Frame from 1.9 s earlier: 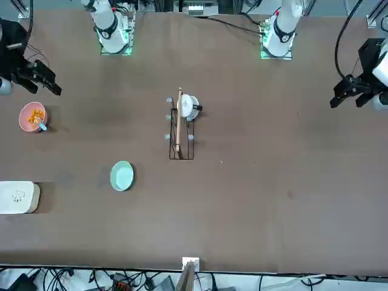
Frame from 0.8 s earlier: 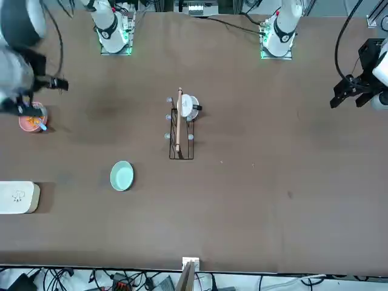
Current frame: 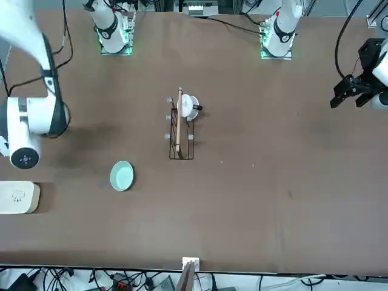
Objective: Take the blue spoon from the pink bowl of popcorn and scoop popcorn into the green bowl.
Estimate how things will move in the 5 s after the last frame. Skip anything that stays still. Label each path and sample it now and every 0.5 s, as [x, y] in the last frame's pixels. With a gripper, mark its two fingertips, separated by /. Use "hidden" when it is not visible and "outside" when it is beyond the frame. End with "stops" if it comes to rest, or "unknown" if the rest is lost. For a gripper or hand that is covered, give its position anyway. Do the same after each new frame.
left gripper: [44, 111]/[23, 119] [38, 116]/[24, 123] [38, 117]/[29, 122] [40, 117]/[33, 120] [41, 118]/[36, 121] [42, 119]/[38, 123] [41, 120]/[38, 123] [40, 120]/[37, 123] [39, 120]/[37, 122] [36, 118]/[34, 121] [33, 121]/[32, 123]

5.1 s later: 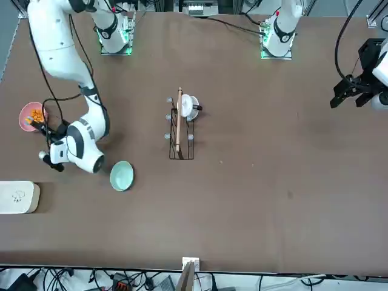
blue spoon: [33, 123] [46, 133] [63, 135] [82, 141] [102, 149] [113, 163] [121, 165] [126, 162] hidden hidden hidden
orange popcorn piece: [28, 120] [41, 129] [57, 133] [76, 140] [95, 150] [106, 165] [116, 169] [122, 165] [120, 184] stops
orange popcorn piece: [30, 119] [42, 129] [59, 132] [78, 139] [97, 149] [108, 164] [118, 167] [123, 164] hidden hidden hidden
left gripper: [33, 121]/[31, 124] [46, 130]/[44, 133] [63, 132]/[62, 135] [82, 137]/[81, 140] [101, 144]/[102, 148] [112, 157]/[115, 161] [119, 160]/[123, 164] [123, 158]/[127, 161] [124, 156]/[127, 159] [114, 154]/[117, 156] [104, 151]/[107, 153]

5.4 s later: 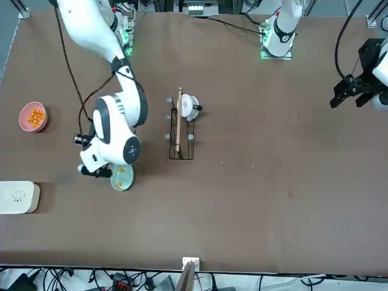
left gripper: [97, 149]/[100, 151] [46, 127]/[49, 130] [33, 121]/[36, 123] [35, 120]/[39, 122] [36, 120]/[40, 122] [36, 121]/[41, 121] [42, 117]/[34, 120] [58, 123]/[38, 122] [67, 118]/[44, 123] [61, 97]/[40, 94] [50, 79]/[26, 78]

